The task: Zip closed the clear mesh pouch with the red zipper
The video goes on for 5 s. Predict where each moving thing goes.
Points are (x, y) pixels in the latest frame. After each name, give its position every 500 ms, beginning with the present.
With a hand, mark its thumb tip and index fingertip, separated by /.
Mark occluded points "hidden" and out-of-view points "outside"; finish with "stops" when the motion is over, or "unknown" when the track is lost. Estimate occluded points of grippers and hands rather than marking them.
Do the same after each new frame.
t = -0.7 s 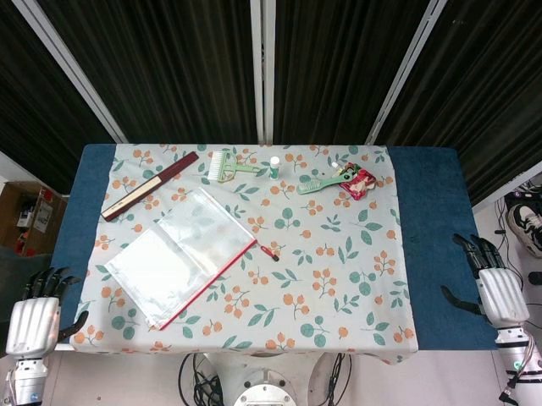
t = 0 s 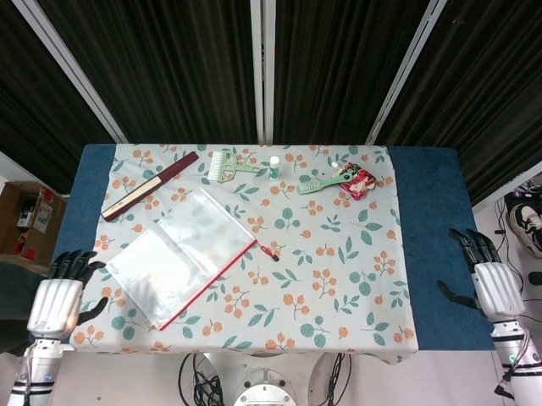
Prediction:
clear mesh pouch with red zipper: (180, 257) (180, 257) (180, 257) (180, 257) (180, 257) (180, 257) (179, 257) (175, 257) (166, 261) (162, 268) (160, 272)
left robot hand: (107, 299)/(105, 265) (202, 274)/(214, 238) (256, 260)/(270, 234) (267, 255)/(278, 236) (265, 252)/(275, 234) (263, 250)/(273, 234) (259, 245)/(264, 232) (243, 243)/(244, 234) (218, 253)/(216, 249) (205, 267)/(202, 263) (198, 270)/(196, 267)
right robot hand: (438, 281)/(449, 230) (438, 280)/(448, 228) (439, 279)/(449, 227) (441, 279)/(452, 226) (443, 279)/(454, 226) (445, 279)/(456, 226) (439, 277)/(450, 223) (410, 269)/(412, 216) (333, 259)/(317, 213) (255, 255)/(231, 228) (219, 260)/(199, 242)

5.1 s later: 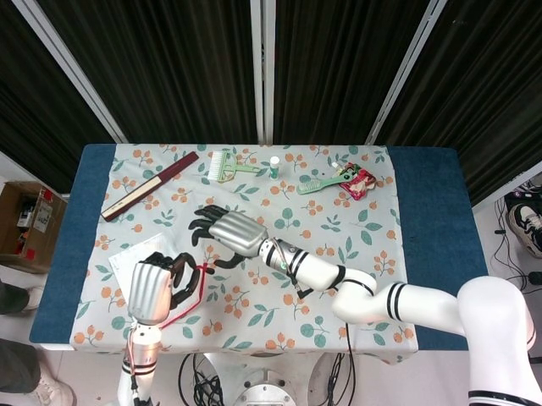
clear mesh pouch with red zipper: (160, 272) (159, 274) (162, 272) (171, 263) (185, 246) (202, 239) (219, 238) (230, 240) (244, 251) (258, 257) (266, 260)
left robot hand: (197, 270)/(195, 266) (191, 270)/(188, 266) (181, 268)/(179, 264) (176, 268)/(174, 263) (180, 270)/(177, 266) (179, 273)/(176, 270) (167, 270)/(165, 267) (160, 270)/(158, 266) (157, 267)/(153, 239) (137, 267)/(125, 228) (107, 279)/(93, 237)
right robot hand: (214, 262)/(195, 244) (209, 265)/(200, 256) (204, 257)/(200, 251) (202, 247)/(200, 243) (208, 244)/(205, 239) (232, 250)/(229, 245) (258, 253)/(256, 247) (277, 250)/(274, 244) (287, 266)/(284, 261) (325, 285)/(311, 254) (378, 286)/(366, 233)

